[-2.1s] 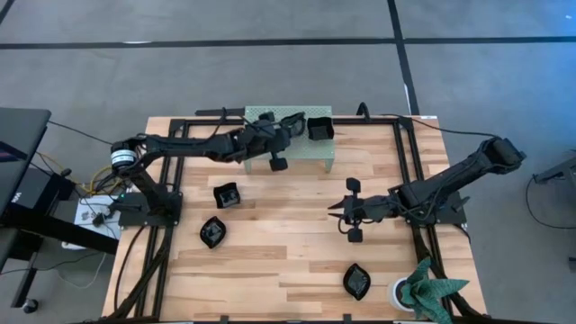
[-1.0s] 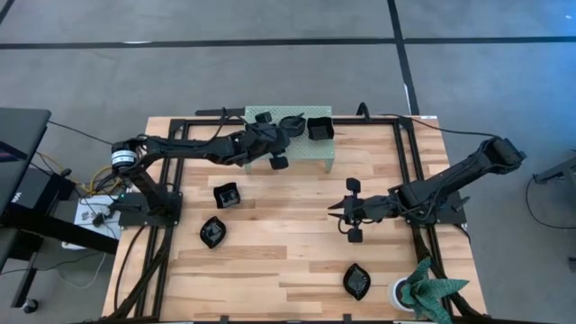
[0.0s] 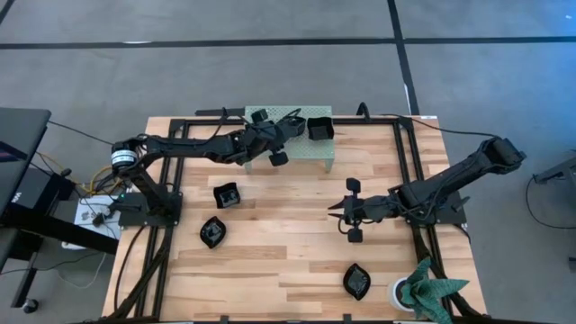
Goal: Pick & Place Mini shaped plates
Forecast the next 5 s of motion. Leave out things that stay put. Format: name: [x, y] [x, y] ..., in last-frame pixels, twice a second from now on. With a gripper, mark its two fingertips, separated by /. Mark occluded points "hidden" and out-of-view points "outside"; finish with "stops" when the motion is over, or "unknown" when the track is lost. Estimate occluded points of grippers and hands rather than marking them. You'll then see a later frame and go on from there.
robot's left gripper: [283, 126]/[286, 133] [286, 130]/[288, 137] [285, 130]/[288, 136] [285, 133]/[287, 139] [280, 126]/[283, 132] [286, 132]/[288, 138] [286, 118]/[286, 118] [286, 122]/[286, 123] [288, 128]/[288, 128] [289, 134]/[289, 134] [288, 129]/[288, 129]

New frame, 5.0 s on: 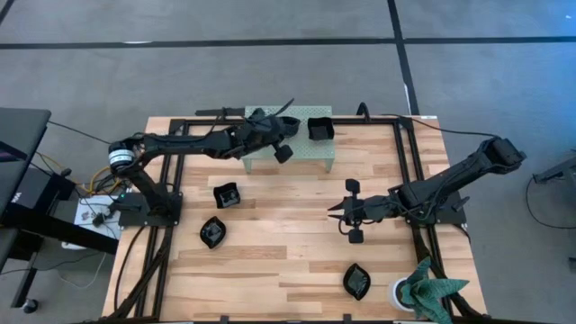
black square bowl: [227, 195] [227, 195] [227, 195] [227, 195] [237, 200] [247, 204] [275, 241] [275, 244] [276, 242] [279, 239] [282, 238]
robot's left gripper: [288, 129]/[288, 129] [279, 181]/[279, 184] [247, 210]/[249, 220] [220, 199]/[224, 210] [228, 197]/[231, 205] [253, 212]/[253, 212] [268, 255]/[268, 255] [268, 260]/[268, 260] [273, 255]/[273, 255] [275, 253]/[275, 253] [277, 249]/[276, 252]
robot's right gripper: [328, 215]/[328, 211] [328, 215]/[328, 211] [328, 215]/[328, 211] [329, 220]/[329, 215] [321, 219]/[321, 214] [307, 228]/[306, 214] [293, 250]/[288, 236] [280, 255]/[276, 244] [281, 254]/[278, 249] [281, 252]/[281, 252] [282, 252]/[282, 251]

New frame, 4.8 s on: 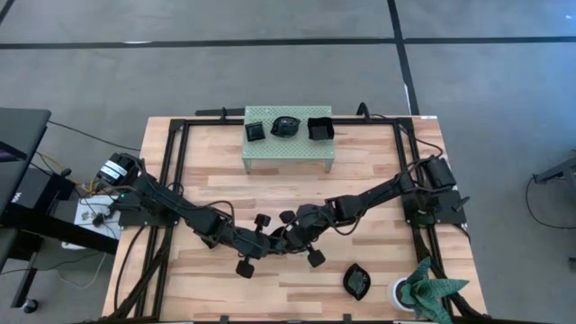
black square bowl: [281, 238] [284, 237] [306, 198] [316, 169] [318, 147] [320, 125] stops
robot's left gripper: [276, 251]/[276, 252] [281, 247]/[279, 253] [283, 238]/[283, 244] [283, 237]/[283, 243] [283, 236]/[283, 242] [284, 236]/[284, 242] [284, 233]/[284, 239] [285, 230]/[286, 236] [286, 238]/[287, 244] [278, 238]/[280, 244] [230, 238]/[234, 241]
robot's right gripper: [282, 252]/[282, 252] [284, 251]/[284, 251] [308, 228]/[308, 228] [310, 156]/[310, 156] [309, 139]/[309, 139] [316, 136]/[316, 136] [316, 137]/[316, 136] [313, 147]/[314, 142] [312, 216]/[311, 211] [334, 273]/[330, 268] [318, 247]/[316, 242]

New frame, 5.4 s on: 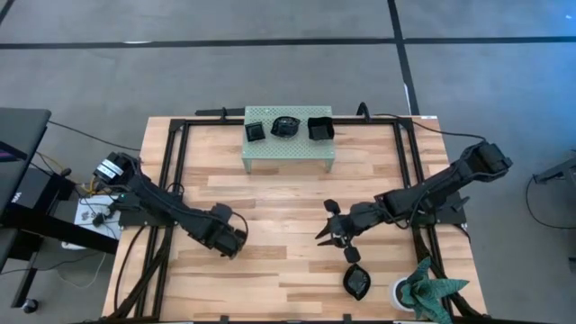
black leaf-shaped plate: [212, 232] [212, 232] [212, 232] [210, 233] [245, 239] [287, 190] [286, 121] [286, 121] [283, 123] stops
robot's left gripper: [222, 229]/[227, 232] [226, 228]/[230, 230] [225, 229]/[230, 231] [219, 228]/[223, 230] [241, 241]/[242, 241] [298, 209]/[298, 209] [287, 133]/[287, 133] [289, 133]/[289, 133] [286, 134]/[286, 134] [281, 126]/[283, 130] [291, 143]/[294, 148]

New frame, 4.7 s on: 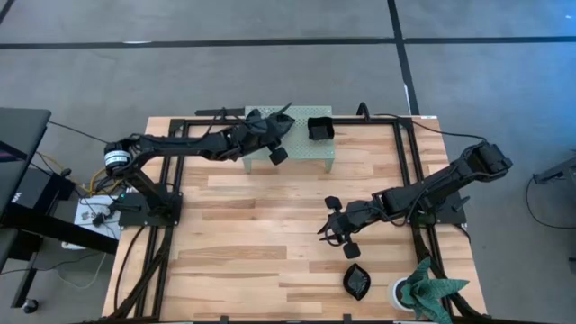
black leaf-shaped plate: [356, 282] [356, 282] [356, 282] [356, 282] [356, 282] [356, 282] [356, 282] [356, 282] [356, 281] [355, 280] [347, 272]
robot's left gripper: [282, 128]/[285, 132] [301, 175]/[303, 181] [292, 252]/[291, 260] [285, 266]/[284, 274] [290, 256]/[289, 264] stops
robot's right gripper: [319, 239]/[317, 234] [319, 240]/[317, 234] [321, 251]/[318, 243] [323, 290]/[318, 277] [337, 299]/[341, 289] [347, 299]/[351, 290] [343, 292]/[347, 282] [345, 291]/[349, 281] [356, 287]/[357, 282] [357, 289]/[357, 288] [355, 288]/[355, 288]

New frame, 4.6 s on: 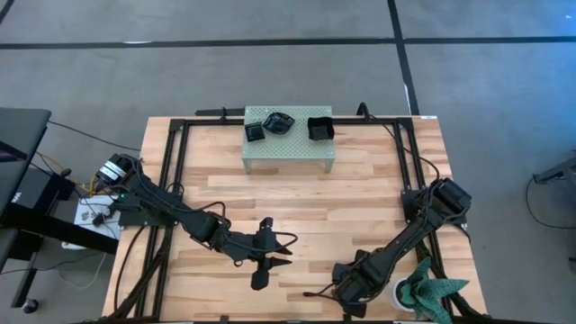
black leaf-shaped plate: [355, 280] [345, 270] [332, 251] [302, 199] [283, 121] [282, 110] [278, 115] [277, 116] [278, 117] [280, 122] [279, 122]
robot's left gripper: [292, 255]/[291, 262] [292, 255]/[292, 262] [290, 257]/[290, 264] [273, 233]/[272, 242] [258, 214]/[258, 223] [251, 204]/[251, 212] stops
robot's right gripper: [356, 289]/[357, 289] [354, 290]/[354, 290] [340, 268]/[340, 268] [315, 211]/[315, 211] [291, 139]/[291, 139] [288, 119]/[288, 119] [289, 124]/[289, 124] [286, 122]/[286, 122] [289, 124]/[289, 124] [289, 125]/[289, 124] [286, 134]/[286, 128]

